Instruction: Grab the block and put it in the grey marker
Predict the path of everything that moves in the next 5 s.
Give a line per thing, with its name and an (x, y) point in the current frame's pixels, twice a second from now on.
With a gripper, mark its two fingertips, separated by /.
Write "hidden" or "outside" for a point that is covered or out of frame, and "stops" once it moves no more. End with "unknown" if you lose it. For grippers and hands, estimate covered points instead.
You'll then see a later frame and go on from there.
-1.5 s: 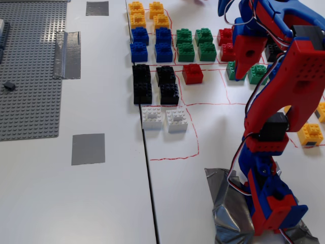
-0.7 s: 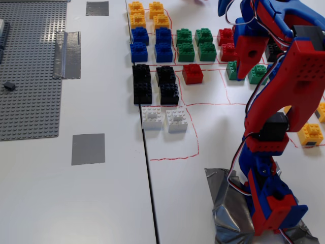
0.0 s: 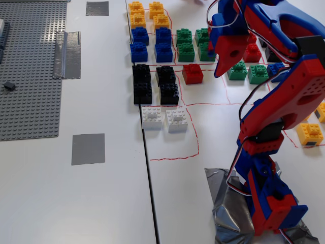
red block: (192, 74) (192, 74) (192, 74) (192, 74) (192, 74) (192, 71) (190, 57) (179, 48) (156, 45) (128, 56) (101, 80)
red and blue gripper: (217, 57)/(216, 77) (211, 59)/(210, 78) (204, 60)/(204, 80) (198, 62)/(198, 82) (195, 64)/(196, 83) (192, 64)/(196, 79) (188, 49)/(196, 66) (175, 40)/(187, 56) (148, 38)/(167, 52) (118, 50)/(141, 62) (88, 77)/(114, 84)

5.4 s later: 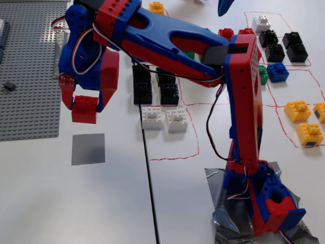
red block: (85, 109) (86, 133) (86, 142) (87, 141) stops
red and blue gripper: (70, 109)/(99, 111) (73, 134)/(100, 134) (73, 143)/(100, 142) (68, 140)/(100, 139) (64, 137)/(100, 136) (68, 131)/(99, 129) (77, 121)/(97, 121) (93, 106)/(100, 107) (124, 73)/(128, 76) (179, 43)/(183, 46) (216, 43)/(217, 46)

